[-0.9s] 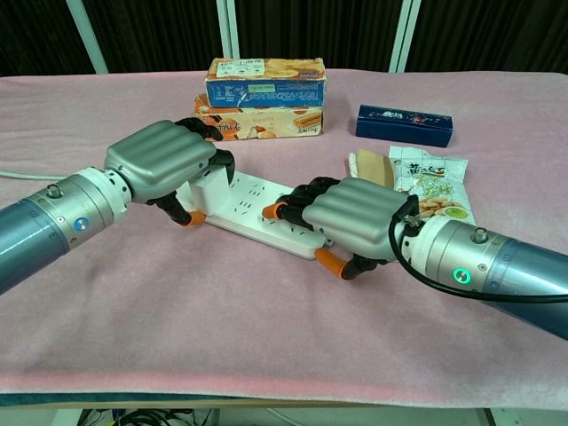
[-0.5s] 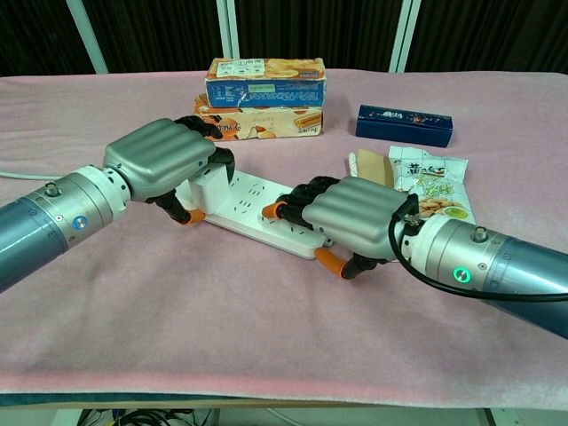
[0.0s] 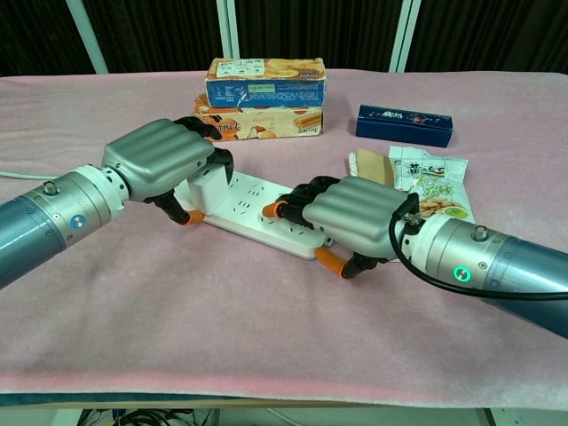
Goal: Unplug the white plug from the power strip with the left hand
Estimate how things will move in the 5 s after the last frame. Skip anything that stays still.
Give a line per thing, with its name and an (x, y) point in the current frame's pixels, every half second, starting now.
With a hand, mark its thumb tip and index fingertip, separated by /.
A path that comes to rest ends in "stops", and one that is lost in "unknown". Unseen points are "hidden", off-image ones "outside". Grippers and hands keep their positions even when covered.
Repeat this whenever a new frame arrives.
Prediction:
white plug: (208, 186) (209, 188) (210, 186) (211, 184) (212, 179) (215, 169) (218, 159) (202, 129) (111, 120) (2, 194) (2, 287)
left robot hand: (202, 216)/(228, 182) (204, 218)/(229, 184) (205, 216)/(230, 183) (207, 213)/(231, 182) (207, 207)/(232, 178) (210, 198)/(235, 167) (214, 189)/(237, 157) (200, 162)/(223, 126) (107, 156)/(137, 115) (0, 209)/(33, 171) (0, 222)/(53, 168)
right robot hand: (317, 251)/(264, 211) (319, 252)/(265, 212) (319, 253)/(265, 213) (319, 252)/(265, 214) (320, 251)/(266, 213) (321, 251)/(268, 211) (322, 252)/(269, 212) (328, 231)/(275, 189) (404, 155)/(353, 104) (532, 93)/(485, 38) outside

